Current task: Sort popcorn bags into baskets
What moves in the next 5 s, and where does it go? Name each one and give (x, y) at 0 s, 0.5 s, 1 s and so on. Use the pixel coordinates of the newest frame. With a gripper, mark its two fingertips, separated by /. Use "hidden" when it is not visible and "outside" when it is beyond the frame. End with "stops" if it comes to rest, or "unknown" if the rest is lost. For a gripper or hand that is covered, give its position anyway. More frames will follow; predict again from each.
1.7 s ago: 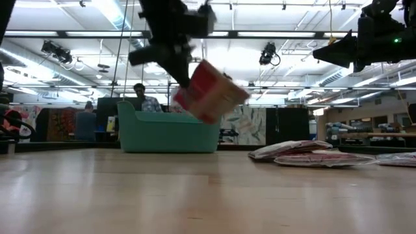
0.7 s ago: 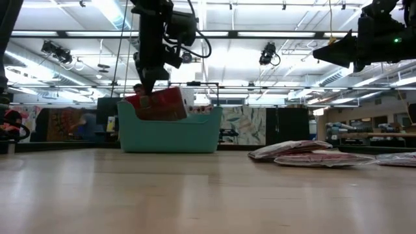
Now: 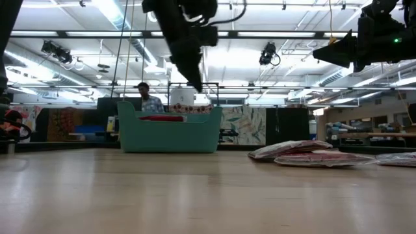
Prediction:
red popcorn bag: (290, 150) (290, 150) (290, 150) (287, 151) (274, 151) (235, 141) (205, 120) (189, 96) (175, 78) (169, 77) (174, 71)
robot's left gripper: (201, 92)/(202, 91) (248, 122)/(248, 124) (279, 121)/(284, 130) (270, 149)/(272, 163) (258, 166)/(258, 168) (218, 135)/(218, 135) (193, 95)/(193, 95) (173, 53)/(173, 53) (166, 40)/(166, 41) (162, 45)/(162, 45) (163, 47)/(164, 48)

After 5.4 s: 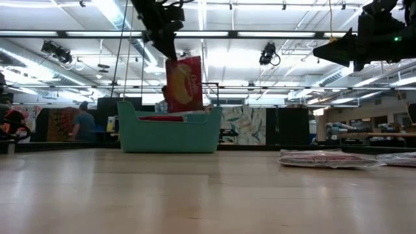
red popcorn bag: (184, 84) (174, 89) (164, 94) (160, 97) (170, 99) (163, 109) (162, 116) stops
red popcorn bag: (330, 159) (330, 159) (330, 159) (330, 159) (330, 159) (330, 159) (330, 159) (330, 159) (327, 159) (298, 159) (200, 153)
robot's left gripper: (176, 61)/(176, 61) (173, 67)/(173, 67) (145, 78)/(145, 78) (157, 74)/(157, 74) (156, 83)/(156, 83) (143, 90)/(138, 92) (171, 84)/(170, 84) (219, 99)/(218, 98) (277, 127)/(281, 128) (280, 160)/(283, 163) (205, 121)/(201, 125)

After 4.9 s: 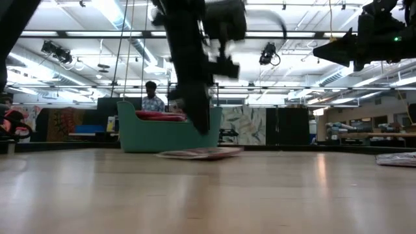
red popcorn bag: (200, 153) (197, 153) (194, 153) (185, 153) (177, 140) (174, 97) (167, 82) (167, 109) (172, 132) (169, 157) (169, 157)
robot's left gripper: (209, 133)/(208, 137) (218, 125)/(221, 128) (213, 144)/(219, 154) (184, 163)/(184, 169) (182, 130)/(182, 130) (176, 68)/(176, 68) (165, 60)/(165, 60) (168, 80)/(170, 82) (183, 74)/(185, 76) (174, 103)/(173, 106) (169, 103)/(167, 100)

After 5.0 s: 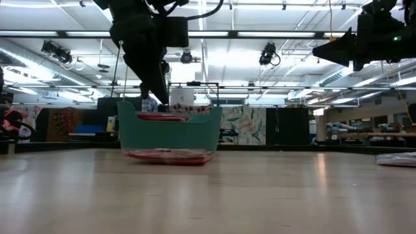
red popcorn bag: (169, 157) (169, 157) (169, 157) (178, 155) (186, 153) (187, 154) (186, 155) (187, 155) (187, 153) (187, 151) (184, 141)
robot's left gripper: (169, 103)/(167, 100) (158, 98)/(154, 93) (158, 128)/(146, 136) (162, 151)/(147, 159) (152, 162)/(146, 165) (155, 129)/(155, 129) (165, 84)/(165, 84) (166, 121)/(154, 127) (160, 154)/(145, 163) (150, 164)/(149, 164) (156, 134)/(156, 134)

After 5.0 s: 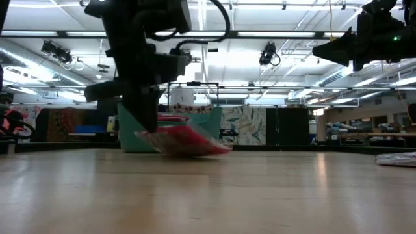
red popcorn bag: (184, 141) (184, 135) (168, 141) (161, 153) (161, 153) (161, 154) (155, 151) (158, 115) (163, 76) (160, 90) (161, 99)
robot's left gripper: (156, 134)/(156, 134) (163, 119)/(163, 120) (169, 81)/(169, 81) (165, 102)/(163, 104) (161, 138)/(148, 149) (156, 153)/(146, 166) (149, 160)/(149, 160) (159, 106)/(159, 107) (166, 64)/(166, 64) (165, 76)/(165, 77) (160, 96)/(160, 96)

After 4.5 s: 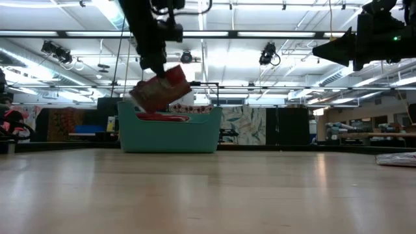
red popcorn bag: (160, 90) (161, 99) (163, 108) stops
robot's left gripper: (165, 76)/(165, 77) (160, 96)/(160, 96) (162, 87)/(164, 92) (174, 76)/(175, 78) (149, 83)/(149, 84) (128, 52)/(126, 51) (110, 51)/(105, 48) (109, 31)/(105, 24) (107, 13)/(103, 7) (106, 13)/(99, 5) (106, 16)/(100, 9)
robot's right gripper: (312, 51)/(313, 53) (312, 51)/(313, 53) (312, 51)/(313, 53) (312, 51)/(313, 53) (312, 51)/(313, 53) (312, 50)/(313, 52) (312, 49)/(313, 51) (312, 33)/(311, 37) (295, 67)/(295, 69) (328, 106)/(329, 106) (410, 133)/(410, 131)

